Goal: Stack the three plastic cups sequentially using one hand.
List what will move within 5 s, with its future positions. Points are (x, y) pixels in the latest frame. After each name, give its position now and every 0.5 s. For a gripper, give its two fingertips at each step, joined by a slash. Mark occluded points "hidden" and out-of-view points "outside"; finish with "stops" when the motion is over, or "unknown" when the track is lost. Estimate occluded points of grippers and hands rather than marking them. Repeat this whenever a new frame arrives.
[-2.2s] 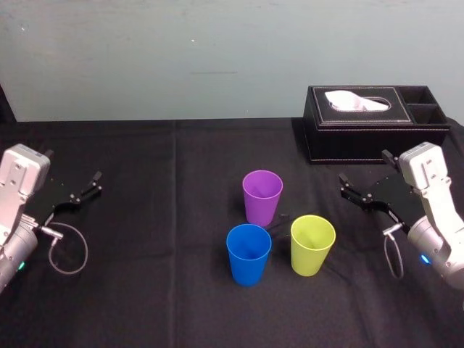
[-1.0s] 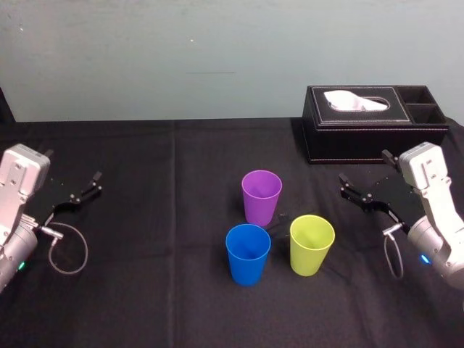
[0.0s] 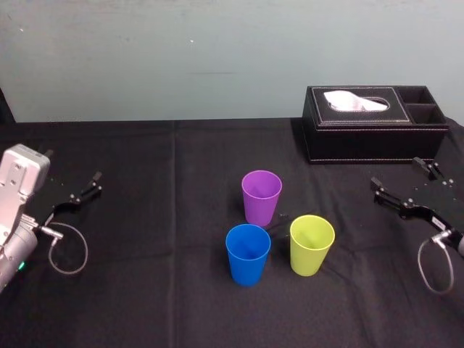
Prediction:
robot's right gripper: (371, 177)/(410, 159) (363, 210)/(400, 183) (348, 236)/(382, 204) (337, 261)/(369, 229) (327, 268)/(357, 237) (316, 266)/(345, 236) (302, 260)/(333, 229) (298, 254)/(328, 224) (290, 250)/(321, 222) (292, 248)/(319, 223) (294, 246)/(317, 224)

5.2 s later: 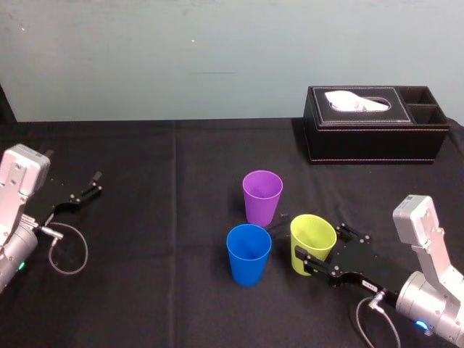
lime green plastic cup: (312, 244) (322, 230) (326, 204) (315, 183) (295, 172) (278, 162) (270, 159) (269, 159) (267, 162) (265, 166) (263, 171)
robot's right gripper: (295, 246)/(317, 225) (299, 240)/(322, 220) (310, 203)/(335, 184) (297, 172)/(324, 153) (272, 168)/(298, 148) (258, 161)/(283, 140) (252, 159)/(277, 139) (251, 159)/(276, 139) (250, 162)/(274, 142) (247, 166)/(272, 146) (246, 172)/(270, 152)

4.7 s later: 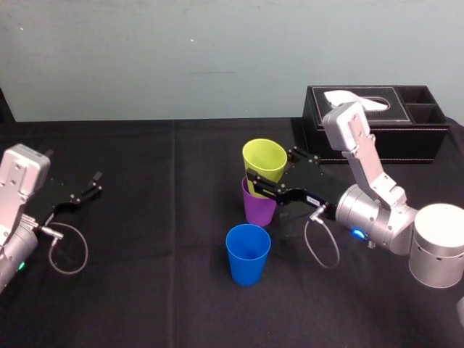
lime green plastic cup: (264, 168) (263, 173) (262, 184) (262, 191) stops
robot's right gripper: (246, 168)/(271, 149) (246, 173)/(270, 154) (245, 175)/(271, 153) (243, 177)/(275, 151) (258, 175)/(291, 148) (283, 218)/(313, 188) (278, 265)/(305, 229) (269, 276)/(296, 239) (259, 275)/(286, 238) (245, 273)/(271, 238) (236, 263)/(261, 229)

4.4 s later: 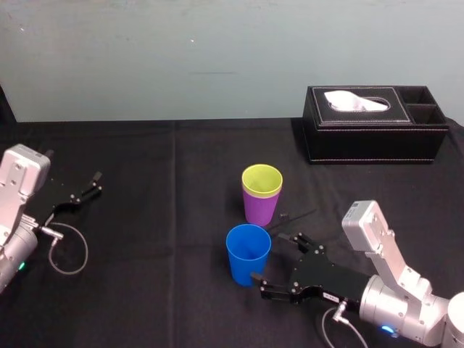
blue plastic cup: (248, 254) (247, 253) (246, 252) (245, 251) (245, 251) (255, 241) (269, 218) (284, 188) (282, 169) (275, 158) (270, 152)
robot's right gripper: (247, 273)/(274, 237) (237, 265)/(263, 230) (226, 259)/(251, 225) (219, 259)/(244, 226) (222, 254)/(241, 229) (228, 248)/(248, 224) (251, 209)/(275, 187) (261, 183)/(286, 161) (257, 165)/(282, 144) (250, 154)/(275, 135) (245, 149)/(271, 130)

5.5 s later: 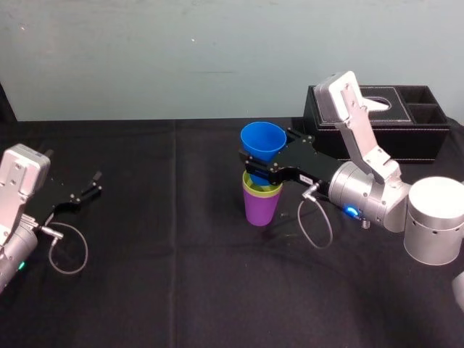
blue plastic cup: (263, 152) (262, 155) (261, 158) (260, 160) (261, 170) (262, 182) (262, 186) stops
robot's right gripper: (239, 149)/(264, 130) (238, 152)/(264, 134) (238, 155)/(263, 137) (237, 158)/(262, 140) (234, 160)/(266, 137) (234, 161)/(267, 137) (243, 161)/(277, 138) (284, 153)/(321, 132) (318, 157)/(354, 139) (322, 163)/(358, 146) (322, 162)/(358, 145)

